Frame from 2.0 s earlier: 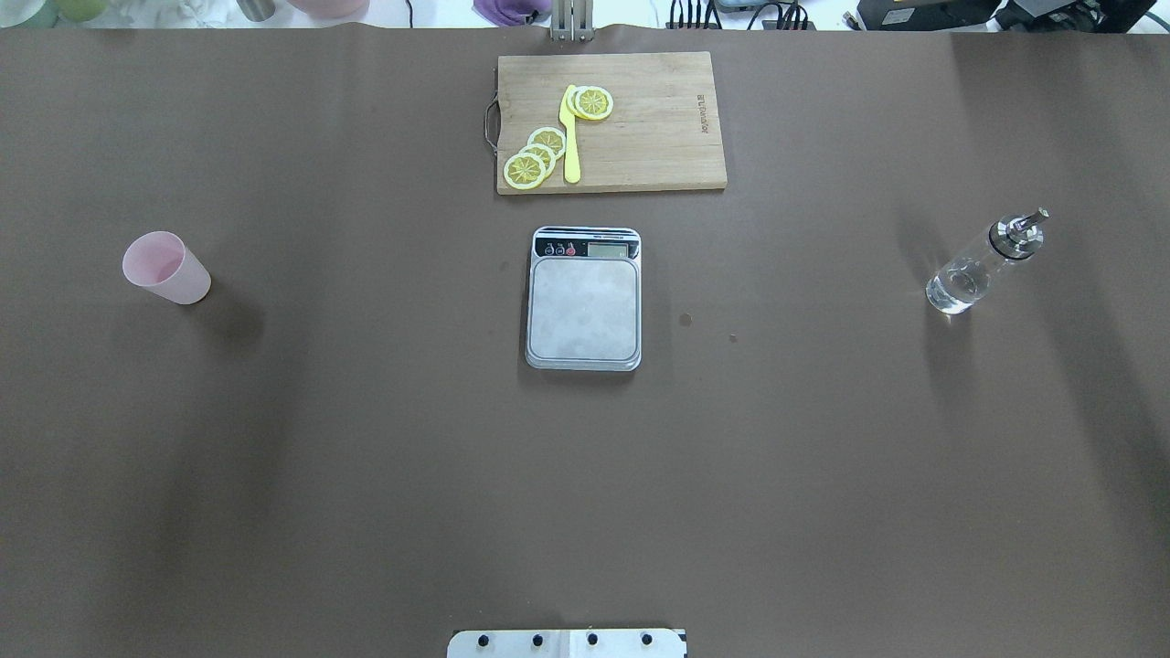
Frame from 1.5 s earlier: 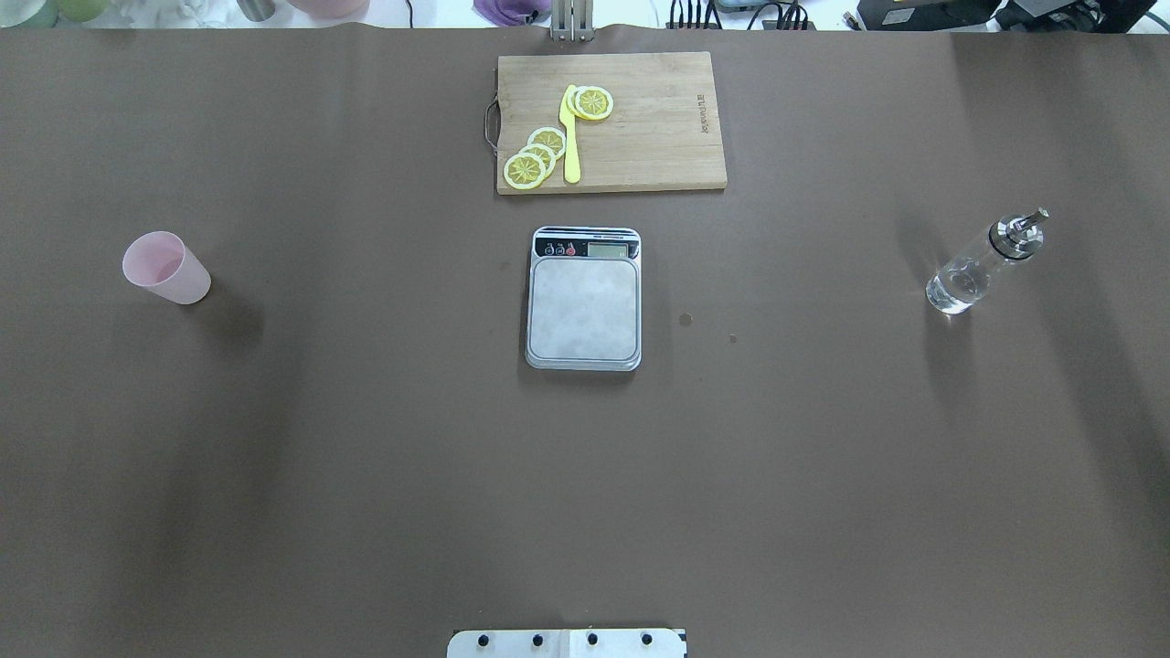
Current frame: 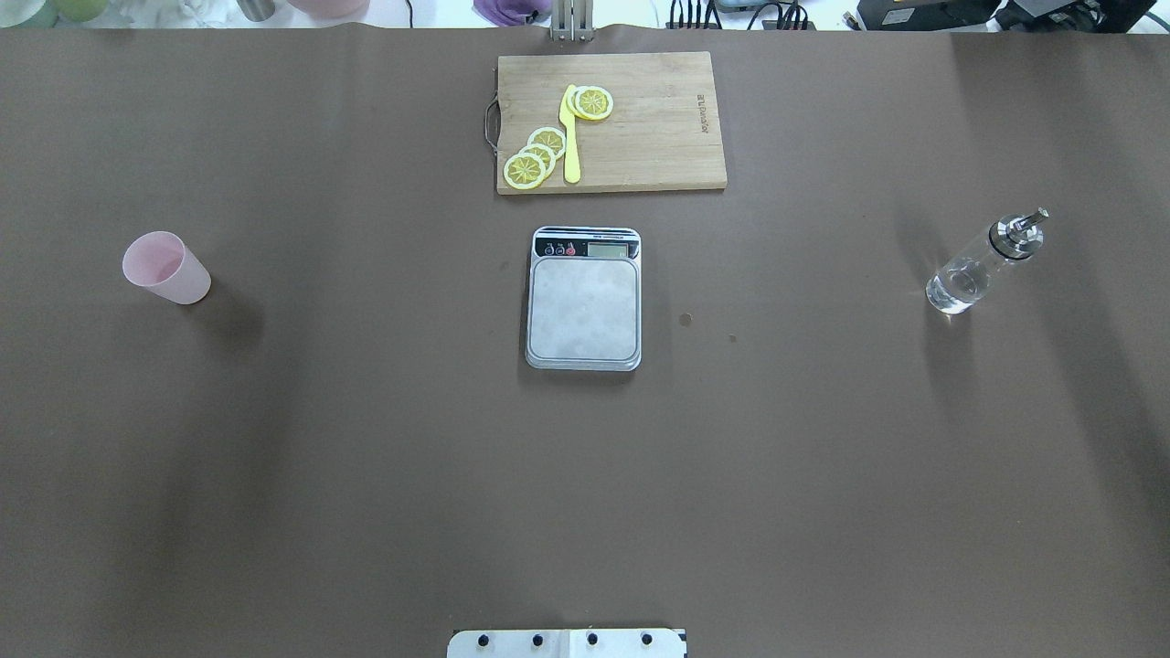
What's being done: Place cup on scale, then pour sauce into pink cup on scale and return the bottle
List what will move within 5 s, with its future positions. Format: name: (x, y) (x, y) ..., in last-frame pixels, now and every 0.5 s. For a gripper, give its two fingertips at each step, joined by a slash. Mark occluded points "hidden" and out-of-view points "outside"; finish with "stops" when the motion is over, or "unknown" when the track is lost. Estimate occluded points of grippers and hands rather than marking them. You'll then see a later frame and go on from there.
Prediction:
robot's right gripper: outside outside outside outside outside (1168, 204)/outside (1076, 255)/(1155, 256) (1080, 288)/(1160, 285) (1063, 286)/(1142, 277) (1054, 286)/(1127, 275) (1009, 294)/(1073, 282)

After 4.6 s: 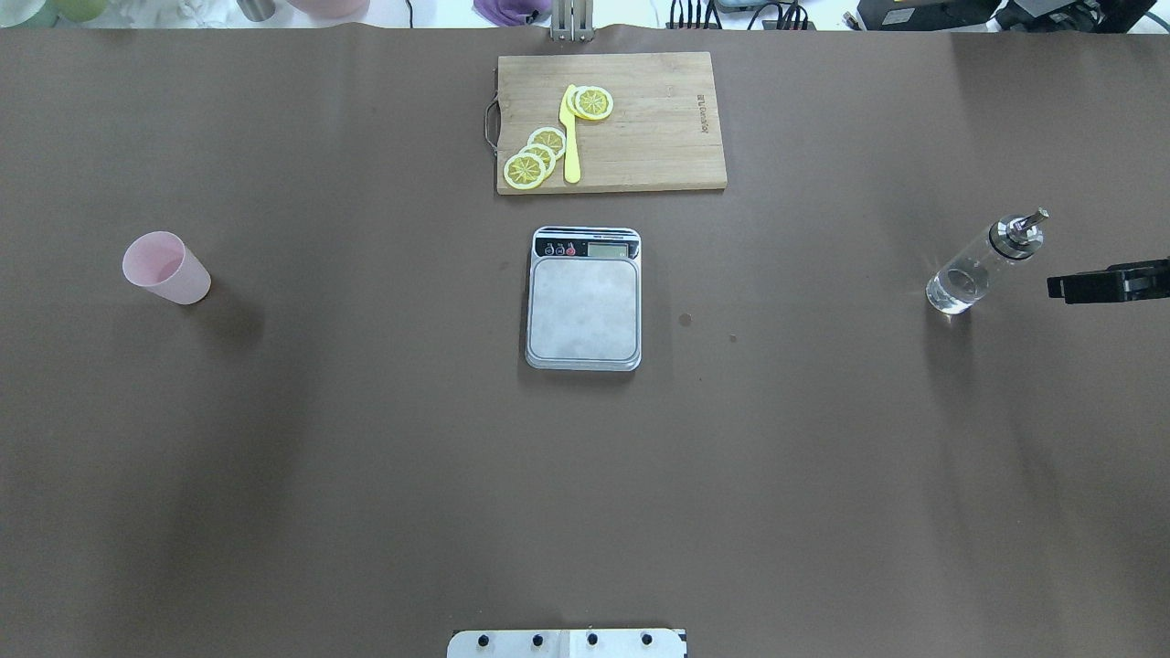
robot's right gripper: (1048, 287)/(1117, 276) (1004, 294)/(1069, 282) (993, 296)/(1059, 281) (985, 314)/(1047, 296) (976, 311)/(1035, 290) (967, 302)/(1026, 280) (952, 291)/(1011, 269) (944, 283)/(1003, 262) (945, 272)/(1005, 251) (938, 265)/(997, 243) (940, 262)/(999, 241)

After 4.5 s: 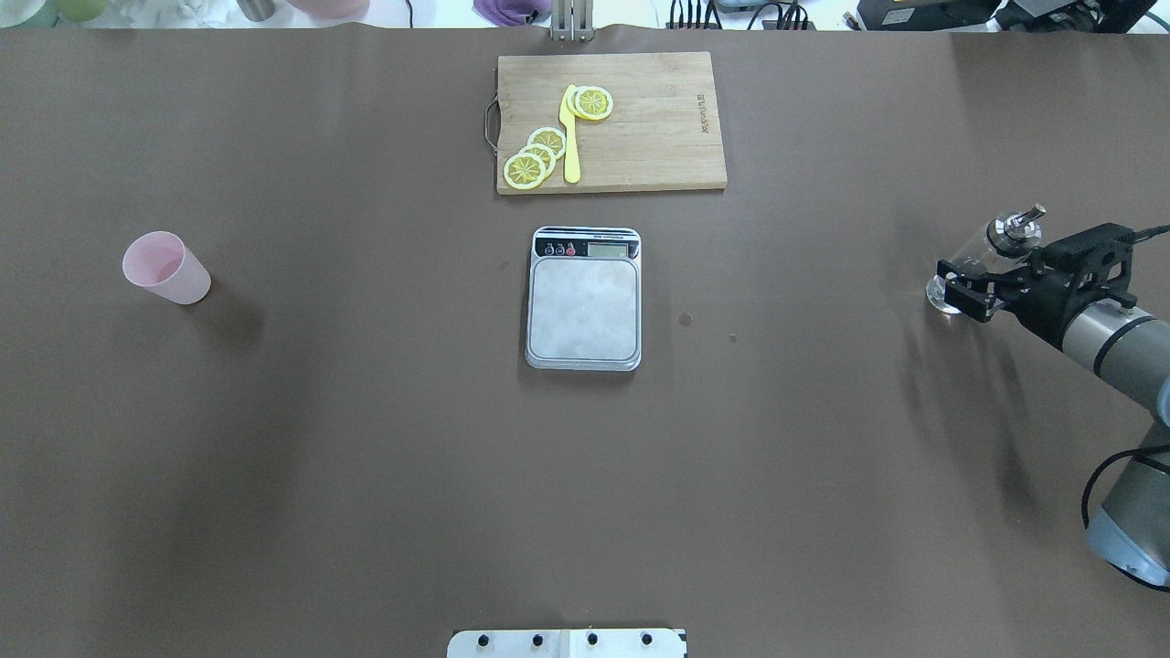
pink plastic cup: (166, 267) (166, 267) (166, 267) (166, 267) (166, 267) (166, 267) (166, 267) (166, 267) (166, 267) (166, 267) (188, 249)
clear glass bottle with metal spout: (982, 261) (982, 261) (983, 260) (984, 257) (994, 240) (1009, 213) (1005, 178) (1002, 156) (998, 148) stops
robot's left gripper: outside outside outside outside outside outside outside/(9, 219) (28, 231)/(99, 220) (74, 247)/(142, 238) (101, 266)/(161, 259) (131, 275)/(148, 274)
robot's right gripper: (938, 265)/(997, 244) (940, 262)/(998, 241) (944, 261)/(994, 244) (945, 256)/(987, 242) (958, 238)/(999, 224) (967, 216)/(1008, 203) (962, 183)/(1006, 170) (956, 154)/(1002, 142) (954, 150)/(1000, 139) stops

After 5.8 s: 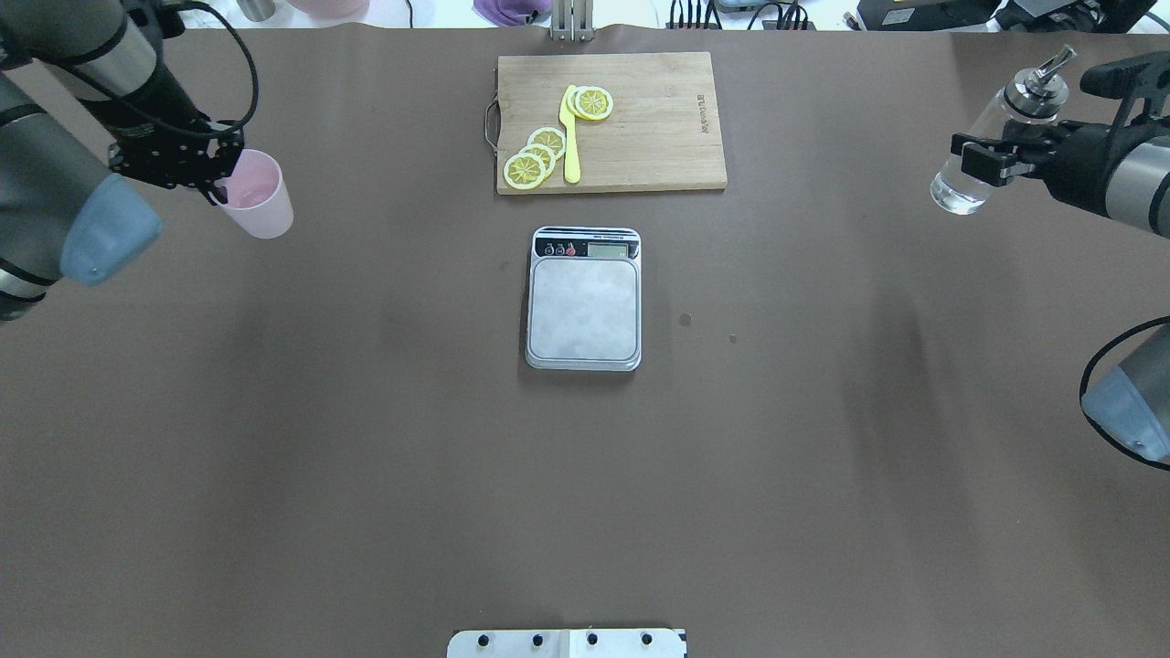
pink plastic cup: (254, 194) (409, 213) (543, 236) (572, 267) (585, 280) (586, 278) (581, 274) stops
clear glass bottle with metal spout: (996, 137) (996, 136) (996, 135) (996, 135) (996, 134) (994, 133) (995, 133) (996, 133) (991, 123) (956, 112) (881, 135)
robot's left gripper: (218, 201)/(222, 200) (385, 229)/(388, 228) (516, 244)/(518, 243) (543, 276)/(545, 275) (557, 291)/(560, 290) (560, 282)/(563, 280) (548, 281)/(555, 278) (536, 286)/(566, 271) (506, 280)/(572, 246) (421, 241)/(491, 208) (317, 210)/(390, 180)
robot's right gripper: (953, 142)/(999, 130) (952, 141)/(998, 129) (951, 140)/(998, 128) (950, 139)/(997, 127) (950, 139)/(997, 126) (950, 138)/(997, 126) (951, 137)/(997, 125) (952, 137)/(998, 125) (949, 134)/(996, 122) (917, 108)/(968, 96) (837, 145)/(891, 127)

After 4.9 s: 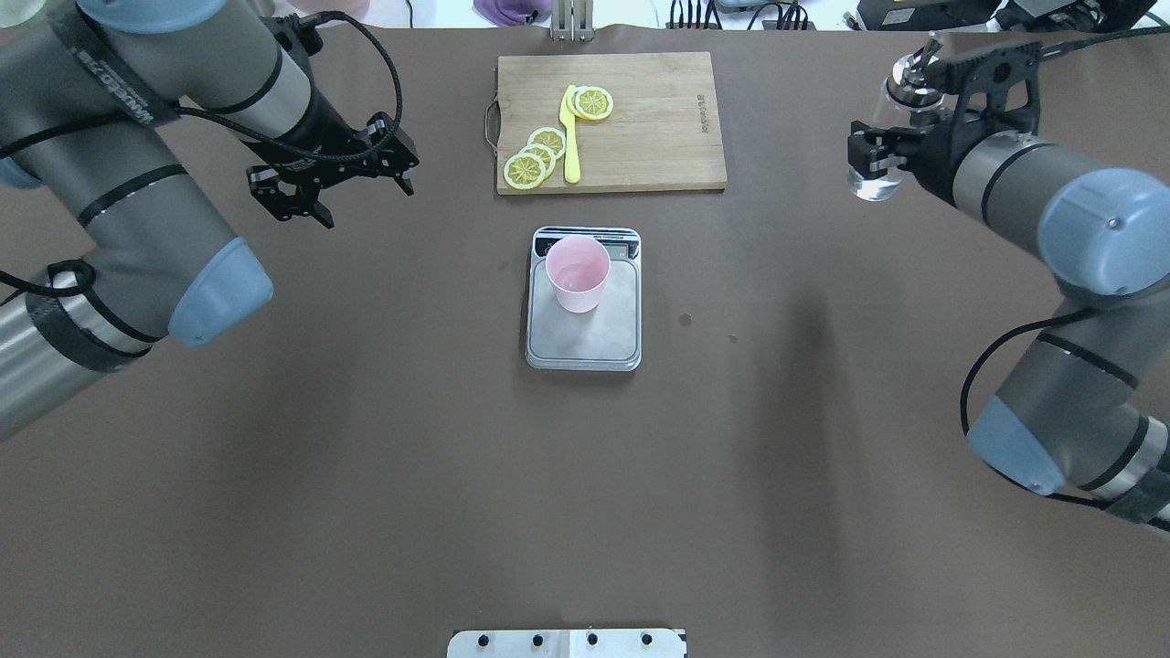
clear glass bottle with metal spout: (899, 121) (827, 175) (796, 205) (775, 223) (764, 226) (756, 225) (736, 219) (712, 216) (710, 207) (713, 200) (713, 197)
robot's left gripper: (337, 218)/(410, 188) (279, 196)/(352, 165) (216, 178)/(291, 153) (128, 166)/(207, 149) (105, 174)/(183, 160) (102, 178)/(180, 164) (100, 182)/(177, 168) stops
robot's right gripper: (854, 130)/(907, 114) (798, 188)/(851, 165) (782, 210)/(830, 182) (758, 227)/(799, 195) (740, 230)/(774, 196) (737, 226)/(765, 193) (724, 221)/(745, 190) (702, 216)/(718, 185) (704, 205)/(717, 177) (705, 196)/(715, 170) (706, 194)/(714, 170)

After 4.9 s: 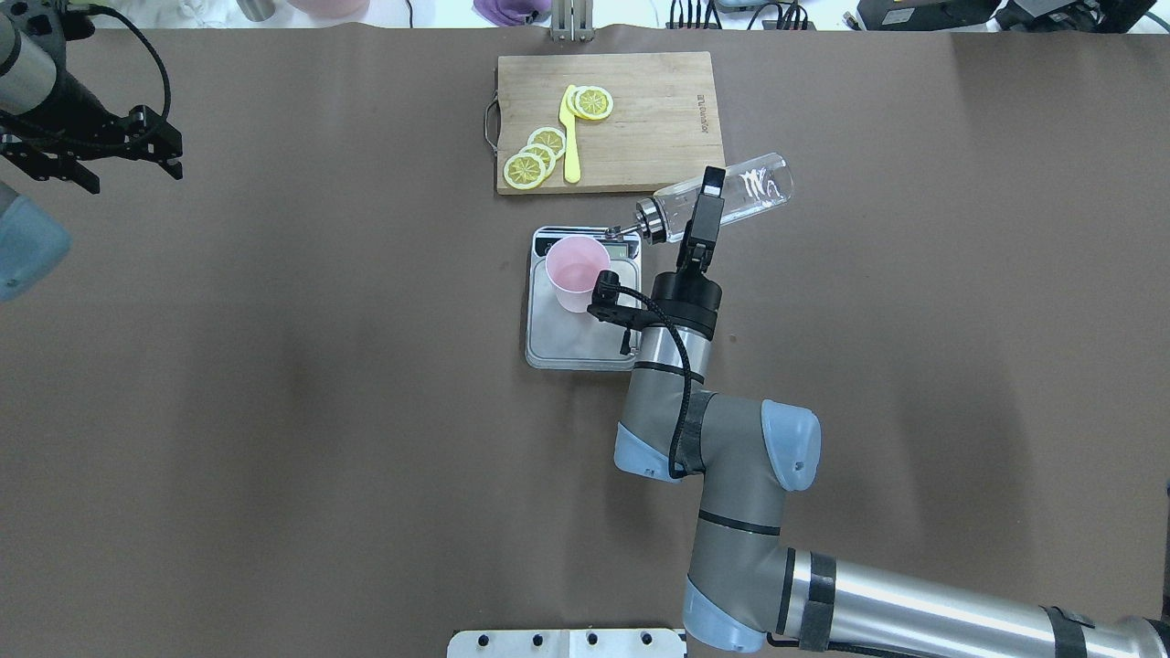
clear glass bottle with metal spout: (713, 197) (714, 195) (715, 194) (713, 192) (708, 199) (703, 207) (705, 219) (729, 218) (805, 187) (891, 152) (949, 130)
robot's left gripper: (99, 185)/(176, 172) (99, 186)/(175, 173) (98, 186)/(175, 173) (100, 186)/(176, 174) (101, 185)/(177, 173) (102, 184)/(178, 171) (107, 177)/(183, 165) (116, 165)/(192, 153) (118, 151)/(196, 140) (118, 140)/(197, 129) (115, 132)/(195, 122)
robot's right gripper: (705, 194)/(714, 170) (706, 192)/(715, 168) (707, 187)/(716, 165) (705, 186)/(714, 163) (699, 191)/(714, 169) (692, 200)/(714, 178) (690, 213)/(725, 191) (711, 216)/(758, 199) (773, 185)/(826, 172) (863, 145)/(918, 138) (918, 132)/(970, 134)

